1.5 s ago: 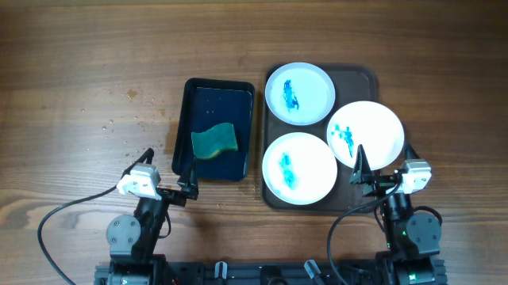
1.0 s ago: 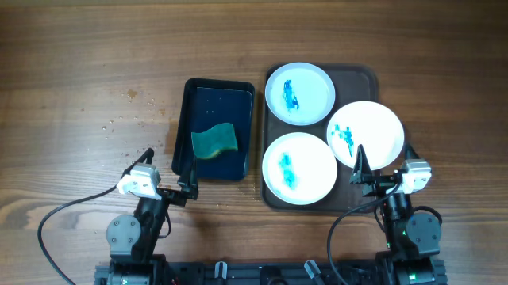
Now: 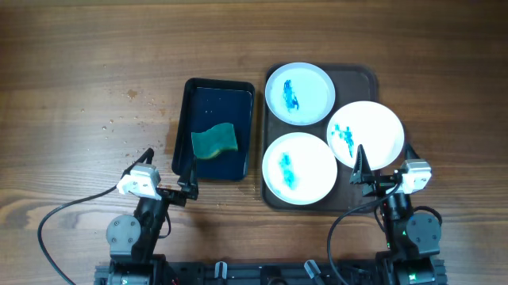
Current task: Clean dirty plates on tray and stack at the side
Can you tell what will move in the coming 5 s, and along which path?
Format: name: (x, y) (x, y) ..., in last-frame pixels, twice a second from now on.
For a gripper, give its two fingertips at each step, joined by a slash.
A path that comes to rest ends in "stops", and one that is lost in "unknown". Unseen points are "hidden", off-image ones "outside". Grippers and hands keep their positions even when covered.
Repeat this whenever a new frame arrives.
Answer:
robot's left gripper: (153, 150)/(192, 156) (153, 150)/(192, 156) (153, 150)/(192, 156) (153, 150)/(192, 156) (153, 150)/(192, 156) (153, 150)/(192, 156) (153, 150)/(192, 156) (162, 150)/(200, 160) (166, 132)/(203, 140) (170, 106)/(206, 109) (166, 145)/(201, 134)
robot's right gripper: (361, 146)/(404, 144) (361, 146)/(404, 144) (361, 146)/(404, 144) (361, 146)/(404, 144) (361, 146)/(404, 144) (361, 146)/(404, 144) (361, 146)/(404, 144) (347, 151)/(388, 140) (343, 139)/(385, 122) (337, 126)/(377, 116) (329, 130)/(359, 131)

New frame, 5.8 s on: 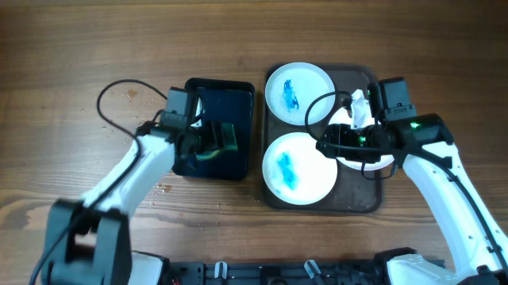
green and yellow sponge: (214, 141) (214, 143) (214, 145) (215, 148) (240, 140) (253, 134) (251, 132) (260, 131) (275, 142) (288, 150) (297, 152)
robot's left gripper: (199, 144)/(224, 137) (211, 143)/(212, 142) (200, 135)/(218, 131) (213, 141)/(214, 141) (236, 119)/(236, 119) (248, 123)/(248, 123) (247, 122)/(247, 122) (268, 122)/(268, 122) (294, 149)/(294, 149) (280, 141)/(280, 141) (298, 149)/(299, 149)
robot's right gripper: (318, 146)/(340, 149) (318, 146)/(341, 149) (317, 148)/(342, 153) (323, 160)/(348, 166) (326, 174)/(329, 176) (325, 166)/(336, 168) (334, 168)/(343, 170) (333, 165)/(333, 165) stops

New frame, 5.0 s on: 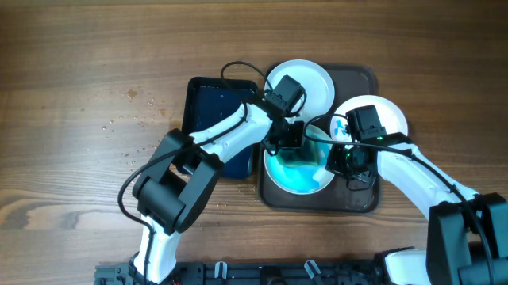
green and yellow sponge: (297, 152) (290, 154) (304, 149) (302, 141) (286, 142) (282, 150) (281, 149) (280, 148) (299, 131) (298, 144) (253, 136)
white plate: (300, 159) (299, 160) (302, 155) (300, 152) (296, 155) (296, 157) (297, 153) (298, 148) (300, 148) (298, 155) (298, 155)
pale plate with blue stain: (300, 91) (300, 92) (300, 87) (300, 83) (299, 81) stops
robot's left gripper: (298, 149)/(299, 149) (280, 153)/(280, 153) (309, 152)/(309, 152) (303, 122)/(303, 122) (276, 132)/(276, 132) (298, 161)/(298, 161) (292, 169)/(292, 169) (275, 140)/(275, 140) (303, 124)/(303, 124) (298, 136)/(298, 136) (235, 105)/(235, 105)

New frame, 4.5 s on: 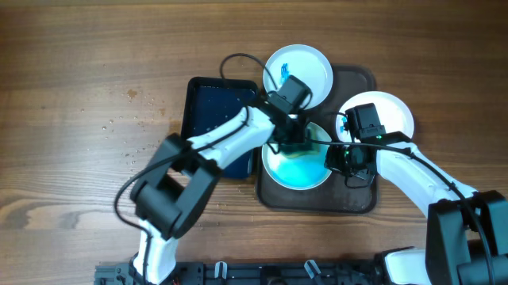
green and yellow sponge: (298, 144) (253, 136) (226, 132) (224, 133) stops
white plate: (298, 155) (298, 155) (298, 154) (298, 154) (298, 154) (298, 154) (298, 154) (298, 154) (298, 148) (298, 140) (298, 132)
robot's left gripper: (298, 136)/(298, 136) (235, 105)/(235, 105) (212, 128)/(233, 127) (200, 104)/(240, 101) (159, 125)/(200, 115) (159, 125)/(200, 115) (159, 125)/(200, 115) (159, 125)/(200, 115) (159, 125)/(200, 115) (152, 130)/(194, 118) (145, 135)/(189, 122)
robot's right gripper: (332, 164)/(332, 164) (332, 164)/(332, 164) (332, 164)/(332, 165) (332, 164)/(332, 165) (332, 164)/(332, 165) (332, 164)/(332, 165) (332, 164)/(332, 165) (332, 164)/(332, 165) (332, 164)/(332, 165) (332, 163)/(332, 163) (336, 132)/(337, 132)

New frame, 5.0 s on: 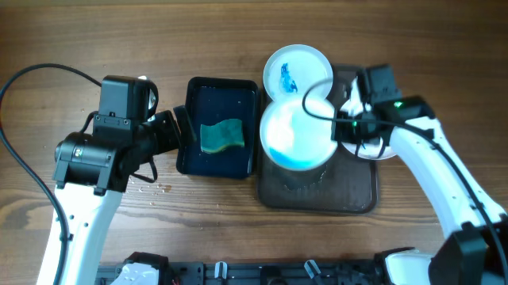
white plate: (298, 132) (255, 99) (229, 77) stops
robot's right gripper: (336, 132)/(337, 132) (277, 74)/(277, 74) (262, 63)/(263, 63) (258, 67)/(259, 66) stops

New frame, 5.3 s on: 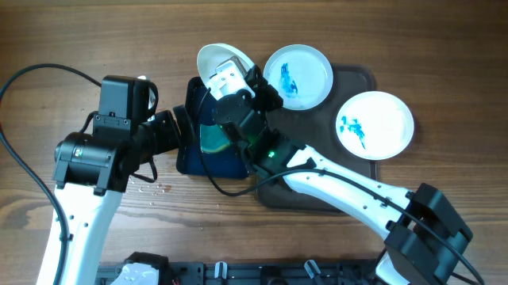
white plate: (227, 74) (227, 74) (227, 74) (232, 72) (286, 78) (377, 97) (428, 121) (443, 142) (428, 142) stops
white plate with blue stain: (375, 125) (375, 125) (375, 125) (375, 125) (375, 125) (375, 125) (375, 125) (374, 125) (371, 124) (359, 120) (329, 132)
robot's right gripper: (256, 68)/(256, 67) (256, 68)/(256, 67) (256, 68)/(256, 67) (260, 66)/(260, 66) (301, 85)/(302, 85) (451, 114)/(451, 114) (472, 138)/(472, 138) (453, 168)/(455, 172) (416, 106)/(443, 121) (400, 129)/(400, 129) (358, 144)/(358, 144)

